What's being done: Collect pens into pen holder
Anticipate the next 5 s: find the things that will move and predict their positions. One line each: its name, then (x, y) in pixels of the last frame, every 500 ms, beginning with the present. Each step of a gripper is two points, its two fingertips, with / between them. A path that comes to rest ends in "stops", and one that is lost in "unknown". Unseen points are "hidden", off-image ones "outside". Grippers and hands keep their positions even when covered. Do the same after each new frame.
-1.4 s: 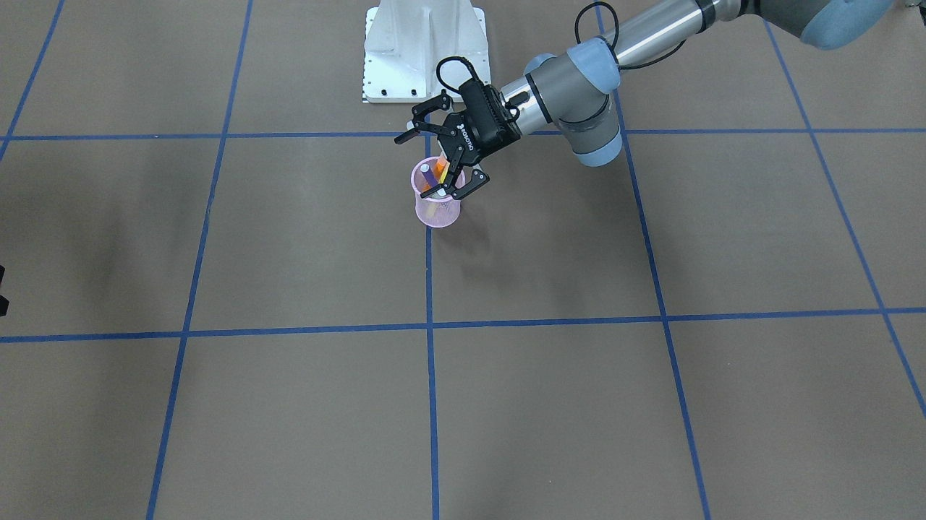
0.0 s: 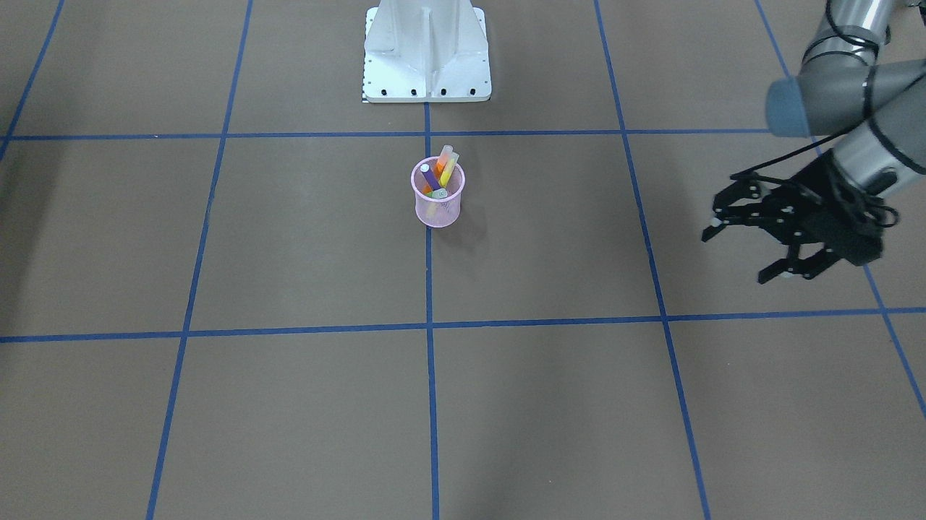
robot's left gripper: (761, 277)/(710, 239) outside/(872, 235) outside outside outside outside outside outside outside stops

